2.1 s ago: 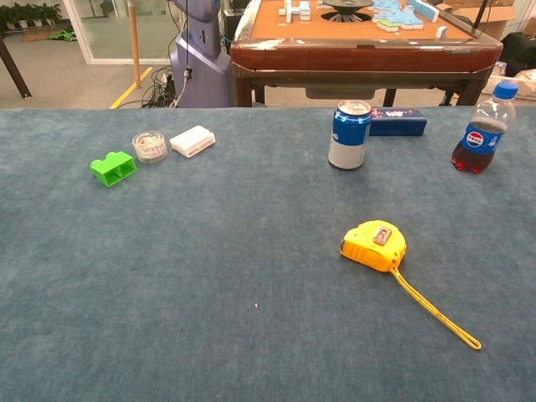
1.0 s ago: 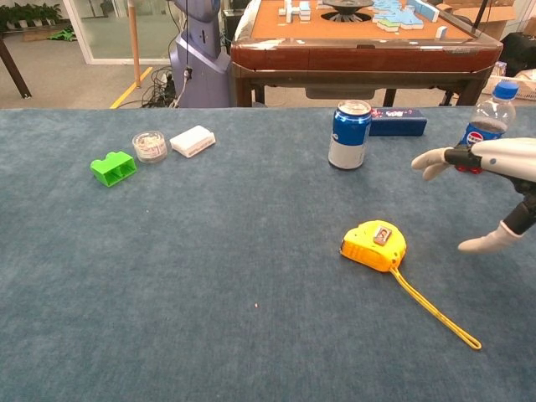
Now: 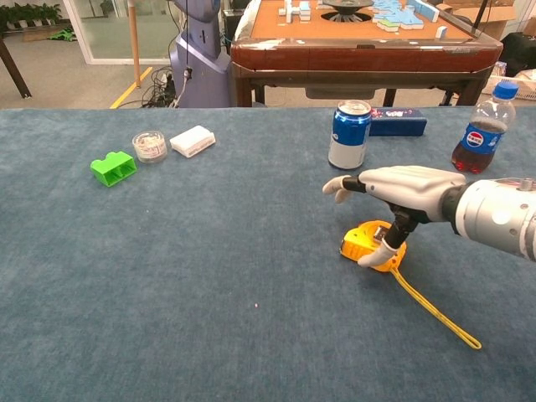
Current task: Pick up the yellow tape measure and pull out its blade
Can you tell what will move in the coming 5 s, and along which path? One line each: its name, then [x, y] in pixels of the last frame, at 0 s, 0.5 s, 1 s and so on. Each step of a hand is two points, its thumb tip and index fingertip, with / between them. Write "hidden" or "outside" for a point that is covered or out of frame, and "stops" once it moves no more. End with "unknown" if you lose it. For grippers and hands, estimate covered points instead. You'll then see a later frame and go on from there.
yellow tape measure: [374, 246] [382, 243] [388, 244] [388, 244] [390, 250] [391, 250] [369, 229] [310, 179] [243, 152] [198, 150] [174, 151]
left robot hand: outside outside outside outside outside outside outside outside [55, 140]/[58, 60] [100, 141]/[95, 73] [135, 148]/[126, 83]
right robot hand: [359, 262]/[323, 190] [393, 263]/[358, 193] [396, 263]/[357, 199] [392, 266]/[353, 209] [409, 276]/[369, 221] [395, 271]/[362, 224] [372, 247]/[346, 210] [311, 194]/[290, 159] [242, 164]/[229, 129] [192, 161]/[190, 128] [166, 163]/[168, 129]

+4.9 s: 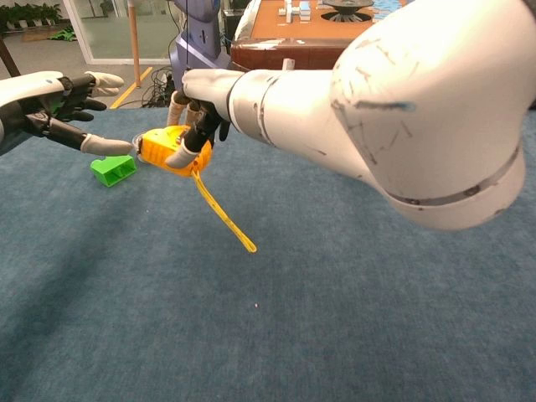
yellow tape measure: [175, 151] [172, 154] [173, 157] [180, 160] [183, 161] [181, 161] [185, 159] [187, 156] [188, 153] [188, 152] [195, 151]
left robot hand: [131, 147]/[122, 82] [150, 152]/[140, 89] [151, 155]/[139, 92] [147, 154]/[134, 93] [134, 152]/[117, 90] [116, 151]/[99, 92] [109, 147]/[109, 118] [108, 146]/[110, 135] [107, 145]/[107, 140] [106, 144]/[107, 140] [89, 141]/[90, 137]
right robot hand: [167, 162]/[169, 128] [162, 165]/[166, 131] [164, 169]/[167, 135] [171, 171]/[173, 137] [175, 172]/[176, 139] [173, 173]/[173, 140] [177, 170]/[178, 138] [179, 166]/[180, 135] [179, 164]/[181, 134] [180, 162]/[182, 132] [188, 162]/[187, 131]

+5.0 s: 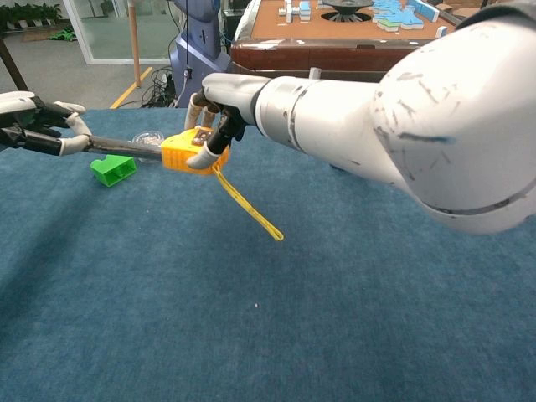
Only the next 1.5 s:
yellow tape measure: [195, 151] [229, 153] [290, 157] [348, 167]
left robot hand: [89, 141]/[90, 137] [54, 135]/[56, 130] [24, 129]/[27, 124] [3, 127]/[8, 121]
right robot hand: [188, 162]/[187, 131] [225, 167]/[220, 133] [289, 169]/[277, 136] [348, 179]/[331, 145]

